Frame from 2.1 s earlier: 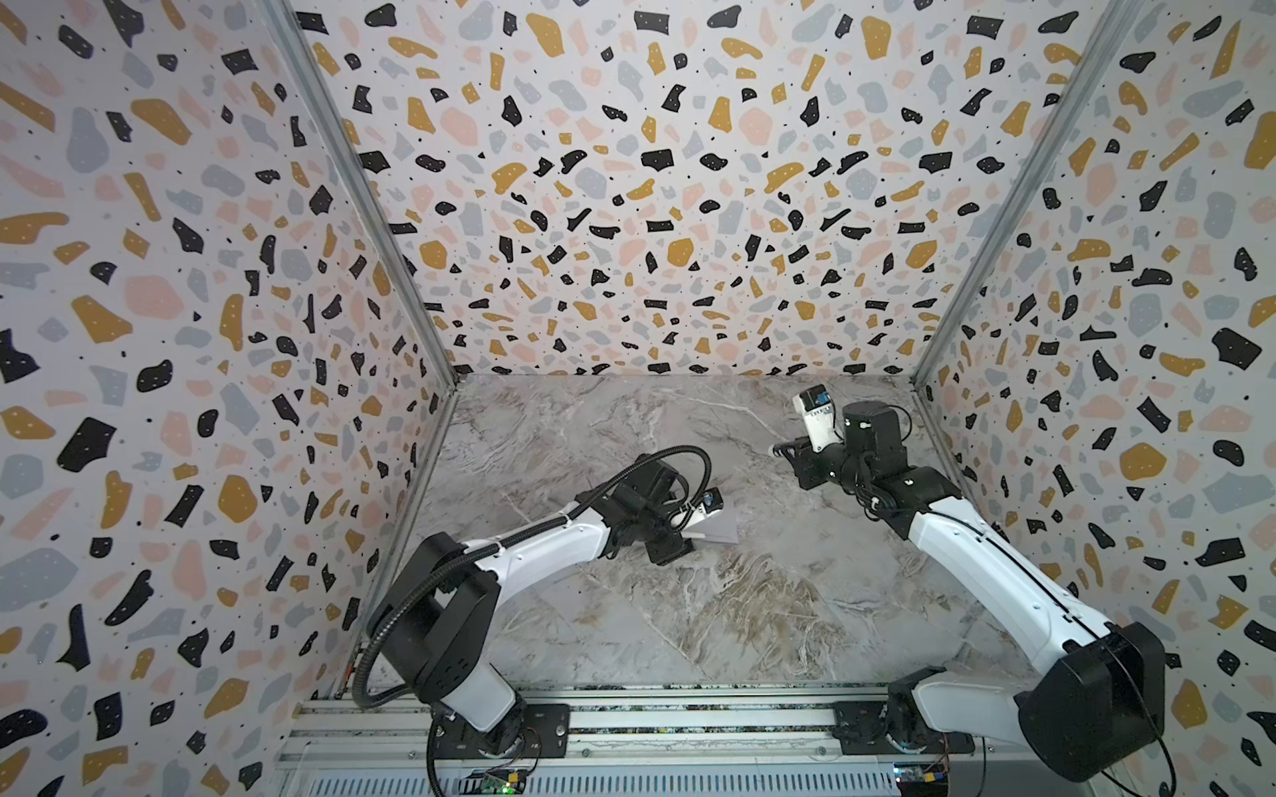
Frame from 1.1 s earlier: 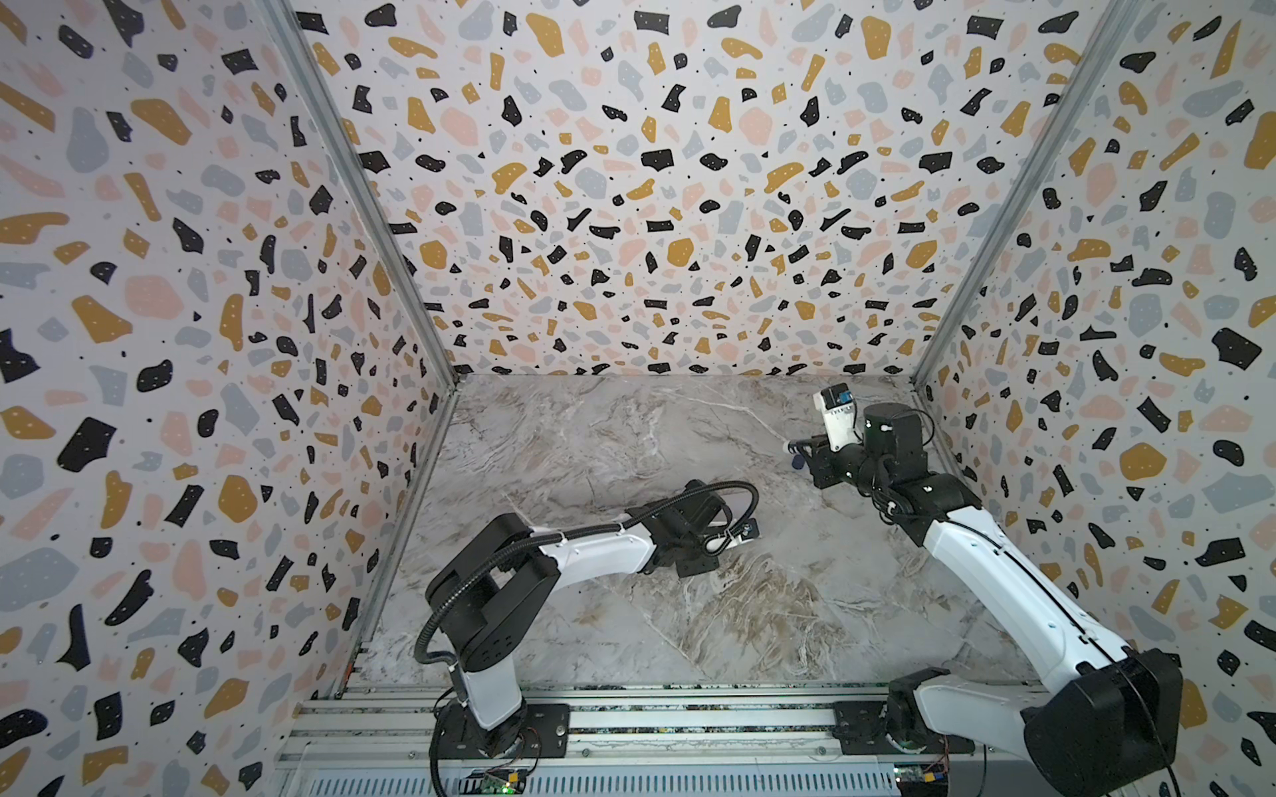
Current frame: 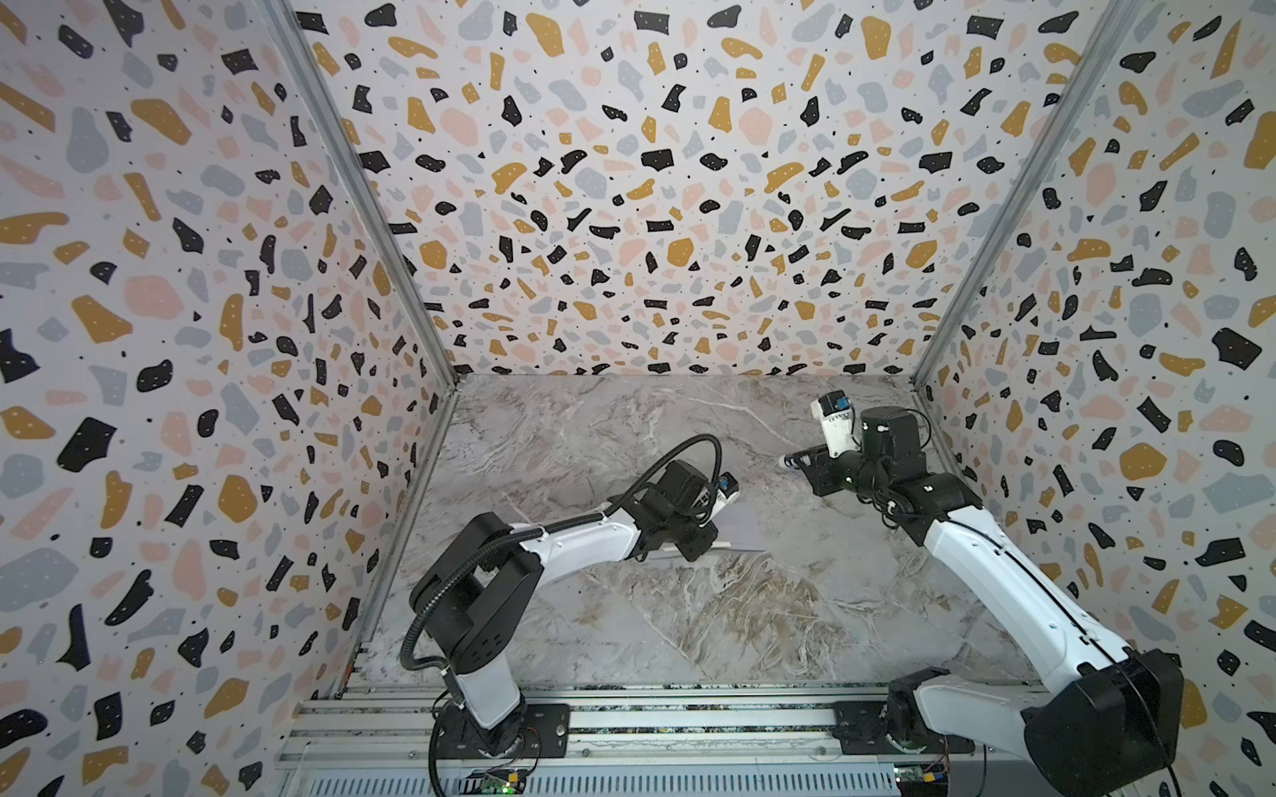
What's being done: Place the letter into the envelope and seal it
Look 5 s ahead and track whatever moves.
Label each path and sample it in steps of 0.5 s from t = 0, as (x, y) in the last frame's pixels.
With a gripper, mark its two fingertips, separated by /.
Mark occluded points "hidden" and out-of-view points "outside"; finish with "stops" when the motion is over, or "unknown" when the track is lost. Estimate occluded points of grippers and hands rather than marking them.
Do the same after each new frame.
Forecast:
lavender envelope: (714, 532) (714, 546) (704, 550) (699, 547) (694, 544) stops
cream letter: (714, 532) (712, 540) hidden hidden hidden (686, 542) stops
blue and white glue stick: (801, 460) (788, 464) (780, 474) (753, 485) (727, 496) (703, 507) (693, 515) (683, 523) stops
robot's left gripper: (708, 527)/(713, 533) (686, 566)/(688, 569) (703, 576)/(705, 578) (706, 556)/(708, 558) (665, 546)/(666, 546) (659, 542)/(660, 543) stops
robot's right gripper: (795, 456)/(806, 453) (783, 460)/(794, 457) (775, 473)/(785, 469) (756, 478)/(766, 473) (716, 488)/(726, 482) (693, 507)/(702, 499) (685, 521)/(693, 513) (675, 530)/(683, 521) stops

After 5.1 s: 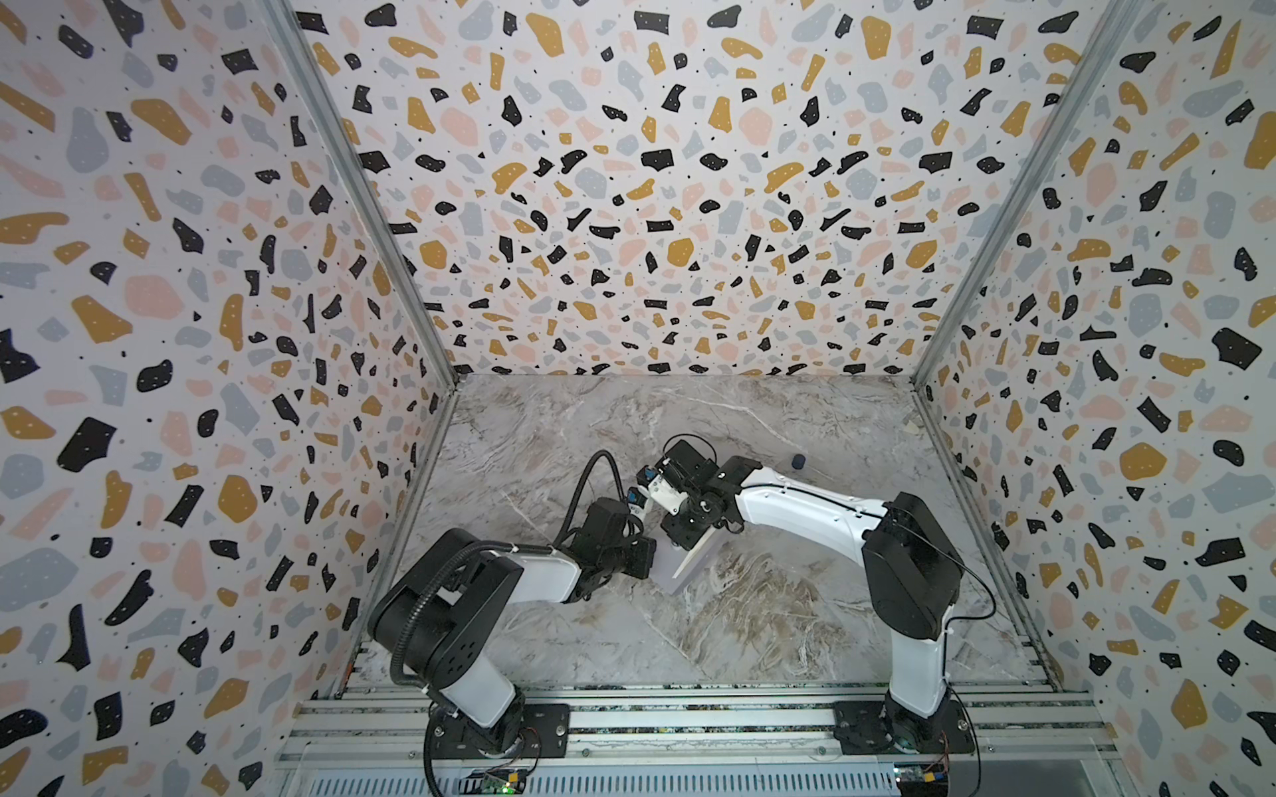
blue and white glue stick: (676, 530) (684, 522) (698, 510) (700, 499) (702, 489) (693, 498) (680, 521) (677, 530) (675, 532) (677, 526) (686, 511)
robot's right gripper: (672, 533)/(680, 524) (679, 527)/(687, 518) (692, 515)/(701, 507) (707, 503)/(716, 496) (708, 475)/(717, 468) (676, 501)/(685, 493) (672, 526)/(680, 517) (668, 534)/(676, 525) (668, 537)/(675, 528) (671, 533)/(679, 524) (678, 523)/(686, 515)

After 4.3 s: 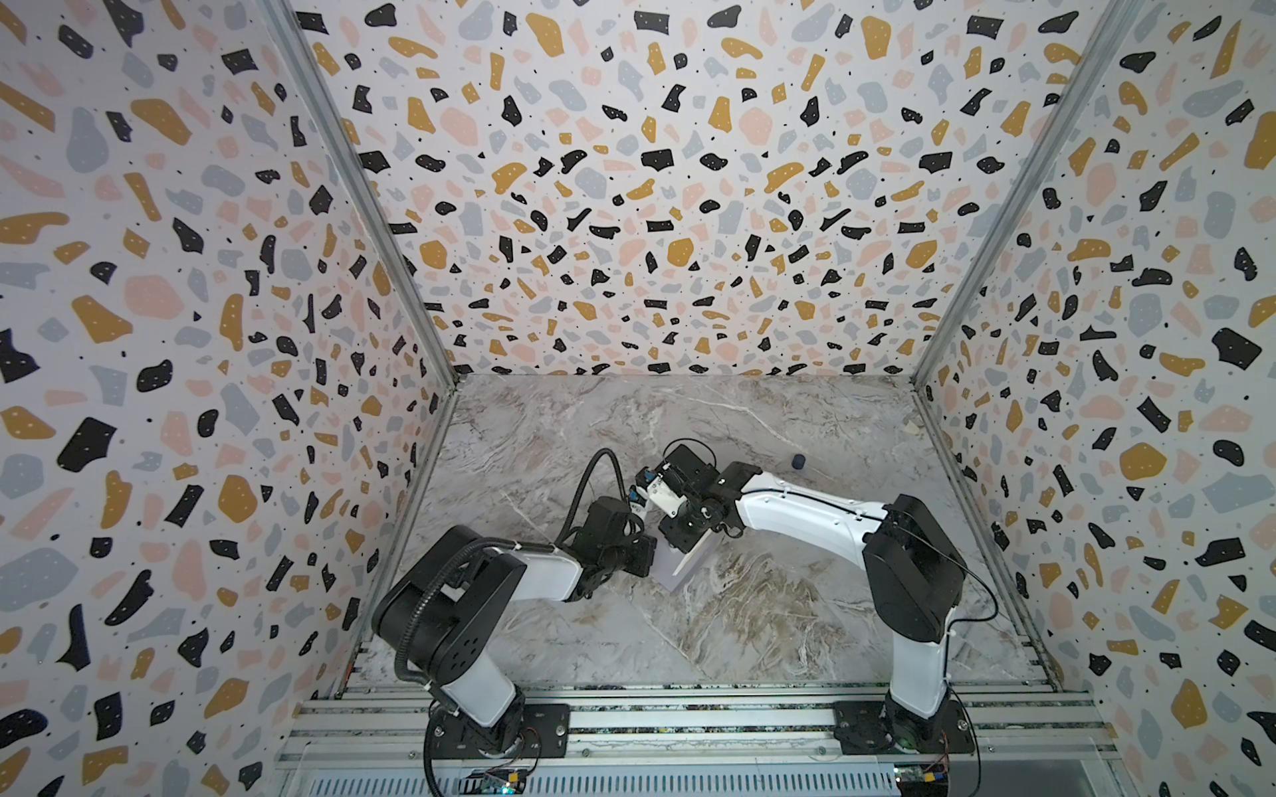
blue and white glue stick: (674, 532) (682, 517) (691, 501) (700, 486) (711, 467) (720, 448) (723, 436) (728, 418) (702, 426) (682, 431) (675, 432)
robot's left gripper: (652, 545)/(653, 545) (652, 544)/(653, 544) (653, 543)/(654, 543) (653, 543)/(654, 543) (653, 543)/(654, 543) (653, 543)/(654, 543) (657, 480)/(669, 484) (614, 434)/(651, 434) (641, 427)/(645, 402) (675, 433)/(673, 409) (677, 431)/(677, 419)
robot's right gripper: (669, 535)/(677, 526) (675, 527)/(684, 518) (683, 511)/(691, 503) (692, 488)/(701, 481) (701, 476)/(710, 470) (716, 434)/(725, 430) (721, 431)/(729, 426) (732, 418)/(741, 410) (696, 431)/(707, 419) (681, 439)/(693, 427) (674, 445)/(686, 432)

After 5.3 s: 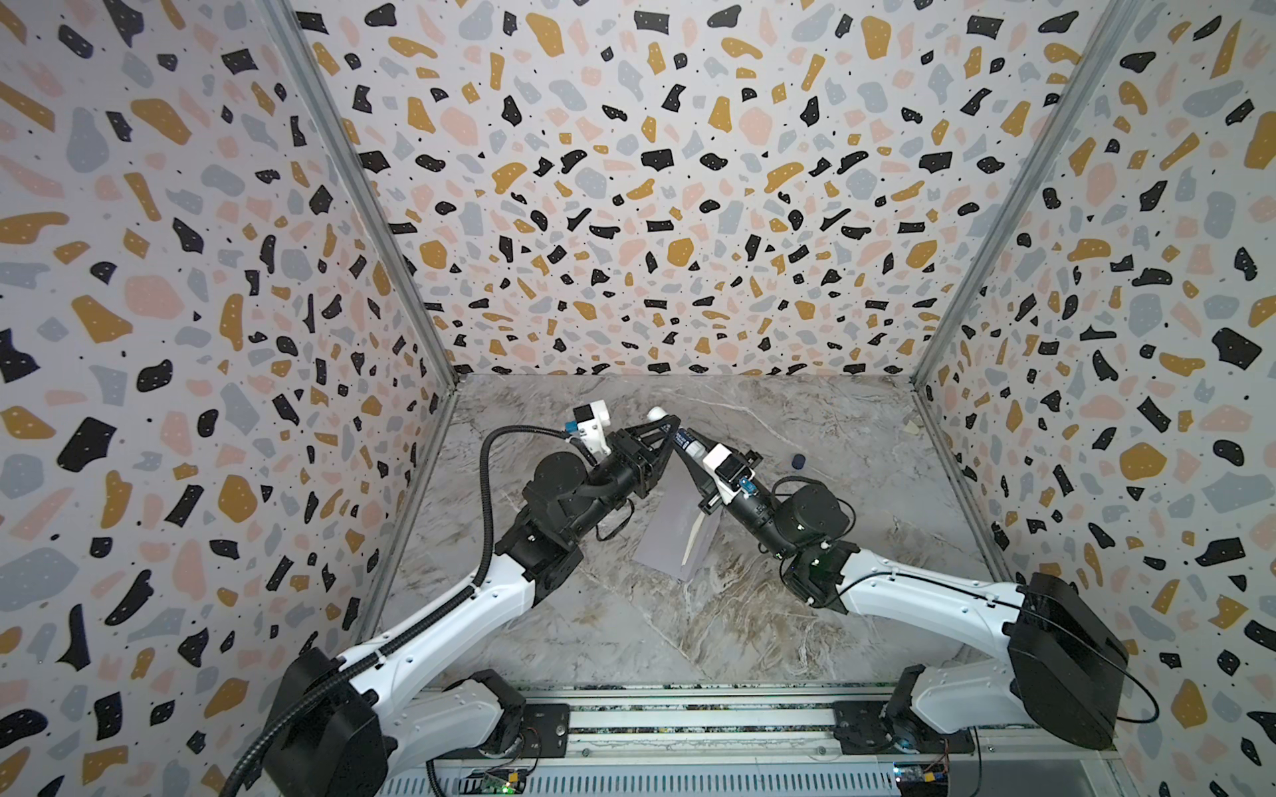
robot's right gripper: (674, 445)/(686, 432) (684, 466)/(719, 423) (718, 481)/(729, 451) (713, 480)/(717, 454) (696, 472)/(697, 452) (698, 464)/(698, 447) (695, 462)/(694, 450) (694, 457)/(694, 450) (685, 455)/(689, 447) (673, 451)/(684, 441) (668, 448)/(681, 439)

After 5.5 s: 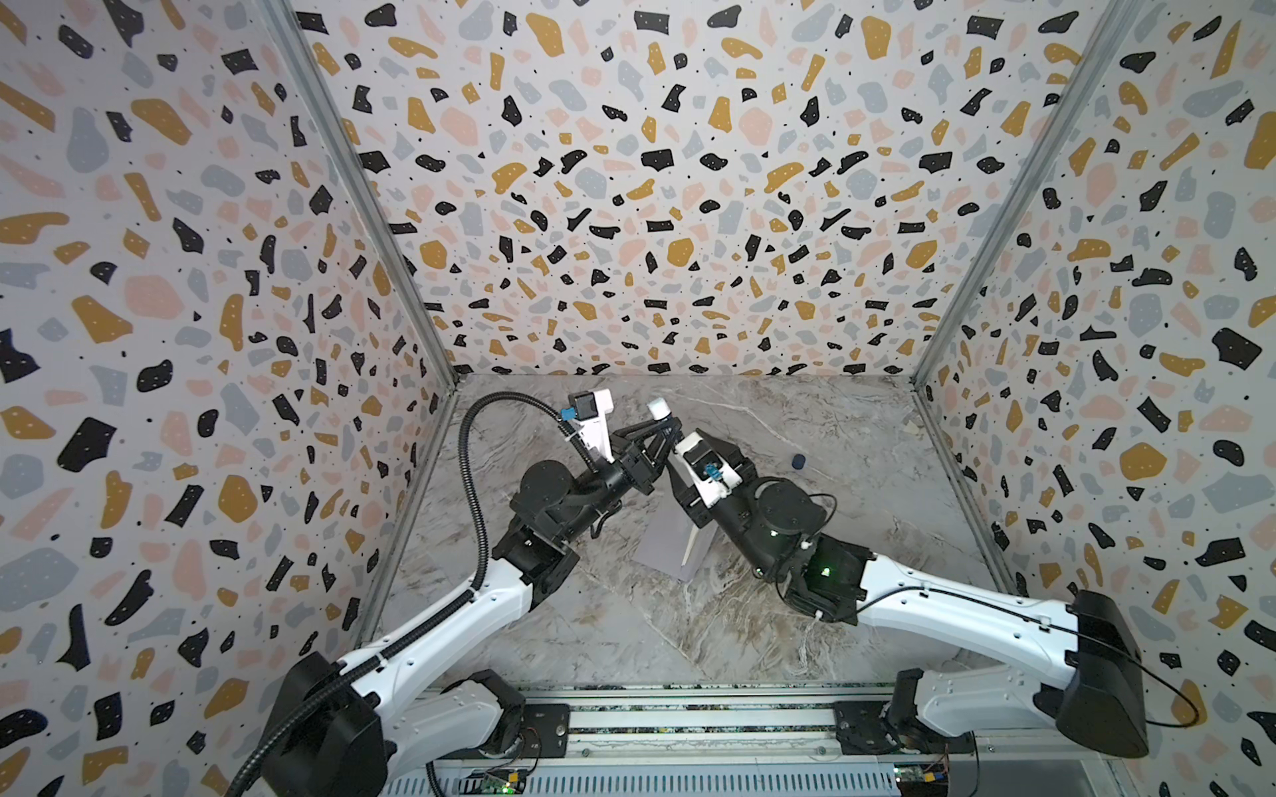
lavender envelope: (682, 526) (682, 526) (682, 526) (690, 525) (714, 534) (730, 548) stops
cream letter: (684, 530) (684, 530) (684, 530) (691, 529) (713, 536) (728, 550) (728, 550) (728, 550) (728, 550) hidden hidden
blue and white glue stick: (668, 432) (670, 446) (660, 454) (658, 458) (662, 474) (680, 503) (691, 519) (694, 527) stops
robot's left gripper: (672, 421)/(678, 423) (670, 438)/(677, 440) (660, 444)/(668, 446) (657, 447)/(666, 449) (657, 457)/(666, 459) (675, 491)/(684, 493) (694, 515)/(702, 517) (693, 527)/(701, 528) stops
robot's right gripper: (664, 456)/(696, 432) (715, 437)/(754, 424) (711, 495)/(745, 499) (718, 513)/(722, 514) (749, 510)/(749, 510) (738, 508)/(753, 507) (777, 501)/(783, 501) (767, 525)/(768, 525) (742, 537)/(743, 537) (730, 542)/(730, 542) (724, 543)/(724, 543)

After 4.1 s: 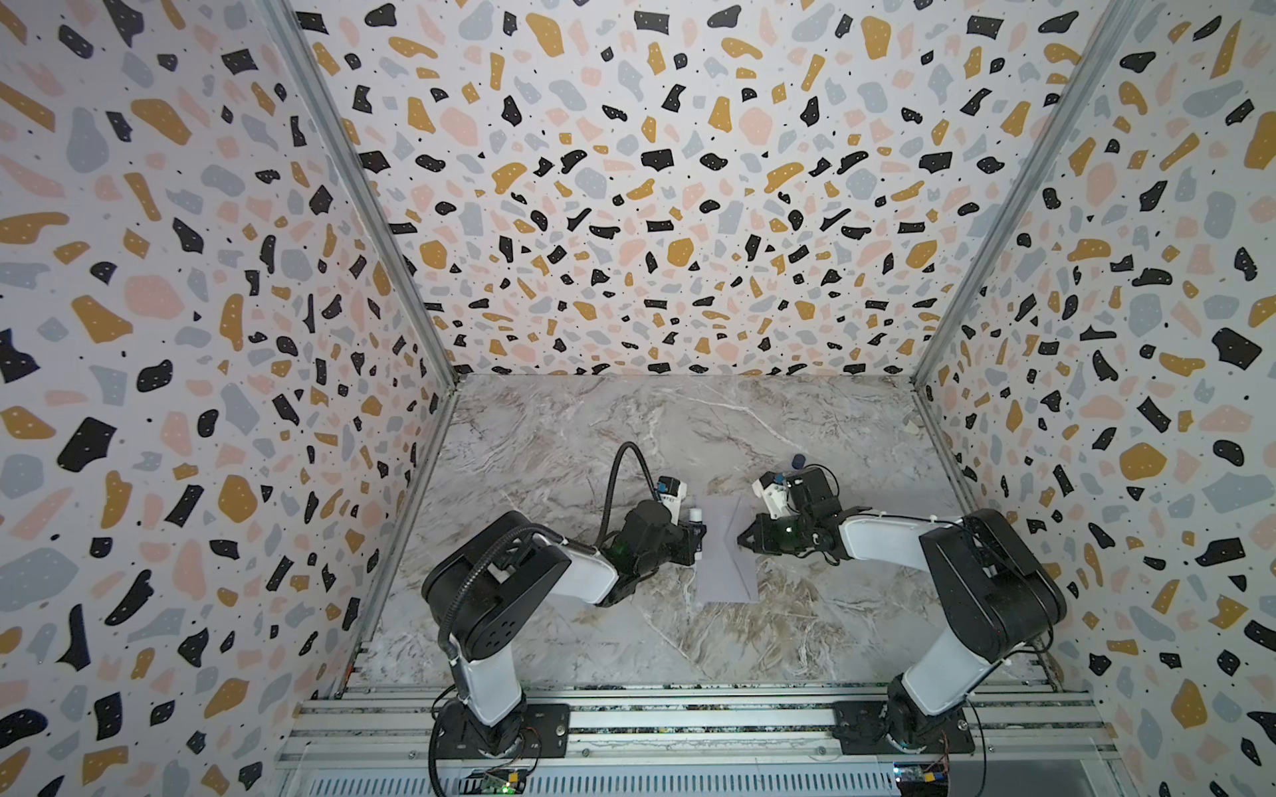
blue and white glue stick: (696, 534) (698, 532) (700, 529) (703, 528) (704, 528) (704, 528) (704, 528) (704, 528) (699, 490) (697, 454) (695, 444)
robot's left gripper: (695, 528)/(703, 530) (695, 528)/(703, 529) (697, 526)/(705, 528) (703, 524)/(711, 525) (704, 523)/(712, 524) (704, 523)/(712, 524) (704, 523)/(712, 524) (703, 523)/(711, 524) (702, 504)/(710, 505) (694, 438)/(700, 437) (695, 436)/(698, 434)
robot's right gripper: (739, 541)/(739, 541) (729, 542)/(729, 542) (723, 543)/(724, 543) (724, 543)/(724, 543) (727, 549)/(727, 549) (735, 566)/(735, 566) (729, 546)/(730, 546) (743, 519)/(743, 520) (744, 476)/(752, 476) (747, 485)/(757, 476) (721, 477)/(723, 473)

